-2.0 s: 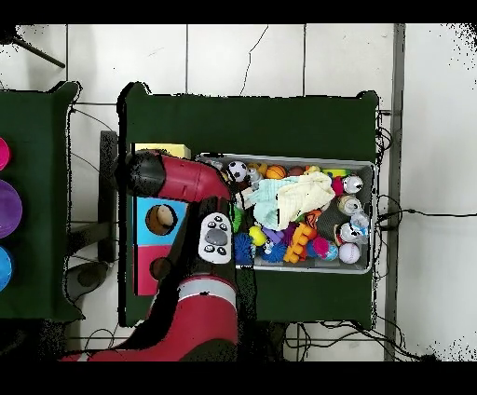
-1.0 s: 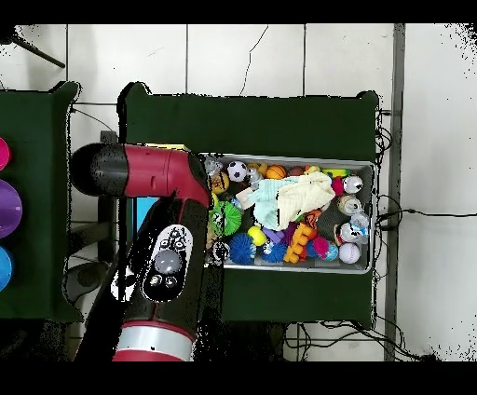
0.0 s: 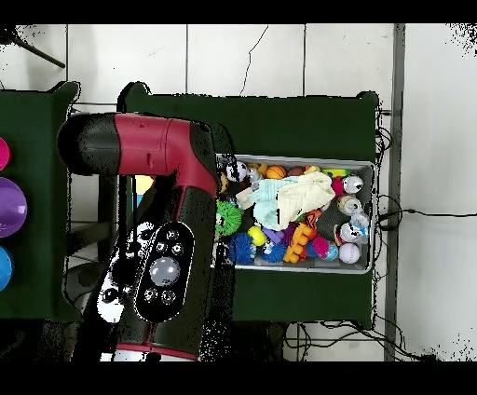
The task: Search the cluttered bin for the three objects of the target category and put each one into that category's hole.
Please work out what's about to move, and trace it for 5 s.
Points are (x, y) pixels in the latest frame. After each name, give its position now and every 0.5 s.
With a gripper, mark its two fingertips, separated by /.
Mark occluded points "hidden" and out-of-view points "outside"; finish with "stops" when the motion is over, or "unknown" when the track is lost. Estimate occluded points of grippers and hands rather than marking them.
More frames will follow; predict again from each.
gripper: (165, 126)/(165, 126) (195, 122)/(195, 122) (215, 119)/(215, 119) (228, 124)/(228, 124) (247, 126)/(247, 126) (264, 128)/(264, 128) (269, 139)/(269, 139) (270, 154)/(270, 154) (273, 156)/(273, 156) (272, 153)/(281, 154) (280, 153)/(297, 155)

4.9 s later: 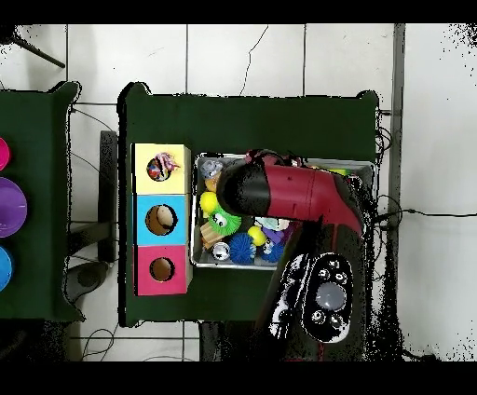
cream towel: (303, 197) (303, 197) (303, 197) (303, 197) (303, 197) (304, 197) (306, 198) (309, 199) (310, 200) (312, 199) (308, 196)
gripper: (278, 152)/(295, 155) (286, 155)/(302, 157) (291, 153)/(307, 155) (280, 163)/(295, 166) (263, 174)/(278, 176) (254, 182)/(269, 183) (267, 190)/(281, 192) (282, 200)/(297, 201) (287, 204)/(300, 206) (292, 194)/(304, 198) (290, 196)/(290, 197)

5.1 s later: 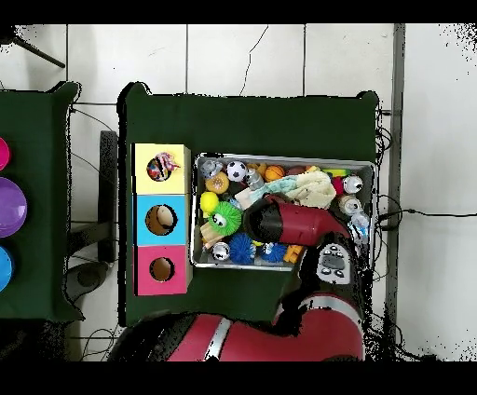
light blue towel: (272, 200) (267, 187) (251, 182) (239, 179) (235, 174) (234, 168) (240, 170) (264, 179) (281, 193) (287, 203) (288, 203)
cream towel: (307, 196) (296, 184) (279, 180) (267, 178) (265, 174) (264, 167) (270, 169) (295, 182) (309, 198) (315, 206) (323, 205)
gripper: (287, 197)/(288, 197) (273, 189)/(273, 189) (257, 186)/(258, 186) (246, 192)/(247, 193) (245, 188)/(246, 188) (244, 183)/(245, 183) (246, 184)/(247, 184) (273, 192)/(274, 193) (292, 211)/(293, 211) (299, 220)/(300, 220) (302, 217)/(316, 221)

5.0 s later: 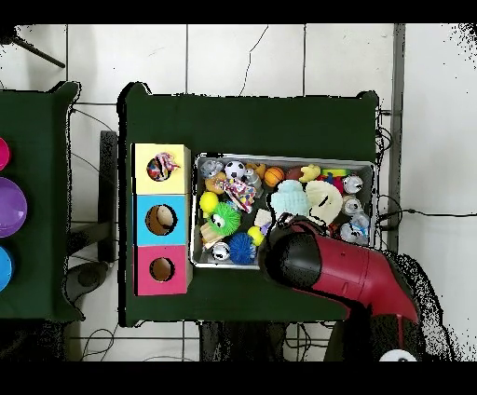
light blue towel: (288, 203) (276, 209) stops
gripper: (302, 217)/(316, 221) (303, 216)/(320, 221) (295, 211)/(312, 216) (272, 203)/(289, 206) (250, 193)/(267, 196) (242, 196)/(258, 198) (239, 199)/(254, 201) (235, 200)/(249, 201) (227, 200)/(241, 201) (226, 199)/(240, 201) (228, 192)/(242, 194)

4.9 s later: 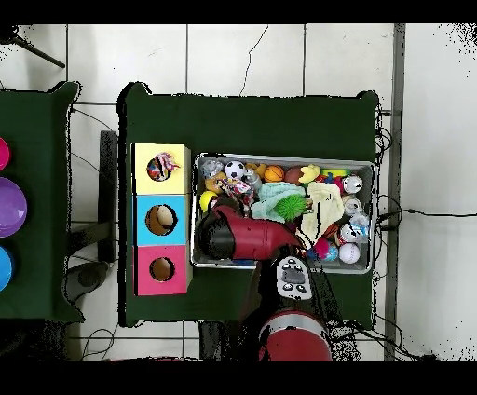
multicoloured polka-dot cloth: (236, 195) (234, 193) (232, 186) (228, 181) (218, 180) (208, 170) (199, 155) (167, 156) (150, 161) (158, 167) (167, 169)
gripper: (227, 195)/(241, 196) (231, 187)/(245, 189) (240, 177)/(240, 177) (238, 174)/(238, 174) (221, 177)/(221, 177) (213, 165)/(213, 165) (204, 148)/(204, 148) (169, 147)/(169, 147) (148, 157)/(148, 157) (161, 165)/(161, 165) (178, 169)/(178, 169)

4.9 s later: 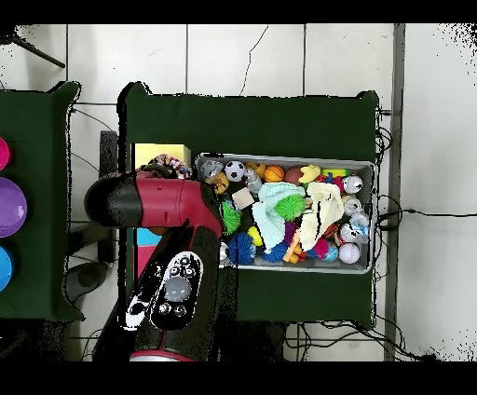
gripper: (176, 169)/(176, 169) (177, 168)/(177, 168) (169, 166)/(169, 166) (168, 165)/(168, 165) (163, 170)/(163, 170) (160, 163)/(160, 163) (160, 165)/(160, 165) (162, 172)/(162, 172) (159, 164)/(159, 164) (162, 155)/(162, 155) (157, 144)/(172, 148)

